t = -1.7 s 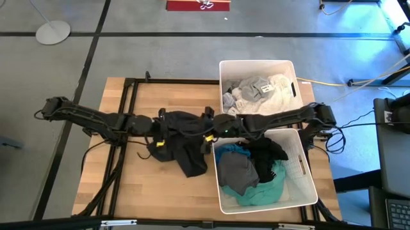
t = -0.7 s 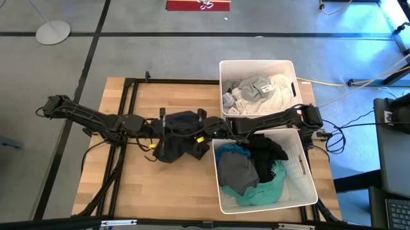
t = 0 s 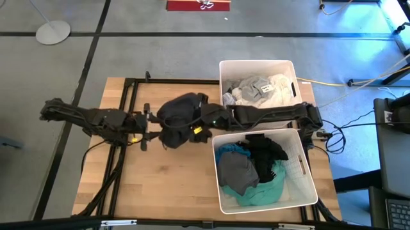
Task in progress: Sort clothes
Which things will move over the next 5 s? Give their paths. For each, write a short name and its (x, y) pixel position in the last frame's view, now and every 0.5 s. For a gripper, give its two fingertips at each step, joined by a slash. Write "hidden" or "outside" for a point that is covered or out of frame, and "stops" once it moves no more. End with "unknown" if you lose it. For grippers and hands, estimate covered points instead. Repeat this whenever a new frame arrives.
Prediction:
black drawstring garment: (182, 120) (200, 114) (233, 137) (254, 154) (258, 160) (258, 163) (261, 166) (261, 169) (261, 167) (267, 172) (268, 172)
robot's right gripper: (180, 114)/(181, 112) (198, 102)/(199, 100) (241, 119)/(241, 117) (275, 138)/(275, 135) (263, 150)/(264, 148) (266, 155)/(267, 153) (264, 158)/(267, 153) (273, 165)/(277, 159) (261, 151)/(264, 145) (283, 176)/(291, 168) (263, 159)/(267, 148)

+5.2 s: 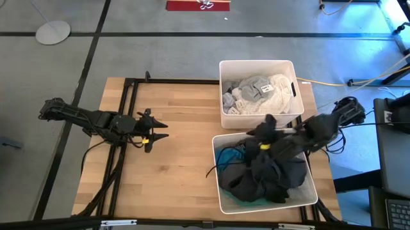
white plastic laundry bin: (264, 171) (264, 171) (265, 171) (270, 165) stops
robot's left gripper: (168, 127)/(169, 135) (168, 127)/(169, 135) (168, 127)/(169, 135) (168, 127)/(169, 135) (169, 129)/(170, 136) (171, 127)/(171, 135) (165, 124)/(165, 126) (153, 122)/(153, 122) (156, 125)/(156, 125) stops
robot's right gripper: (243, 148)/(247, 135) (225, 158)/(228, 146) (230, 162)/(233, 151) (238, 159)/(242, 149) (236, 160)/(238, 150) (235, 148)/(237, 136) (238, 125)/(239, 119) (261, 116)/(262, 115) (269, 124)/(269, 123) (268, 127)/(268, 127) (267, 123)/(267, 123)

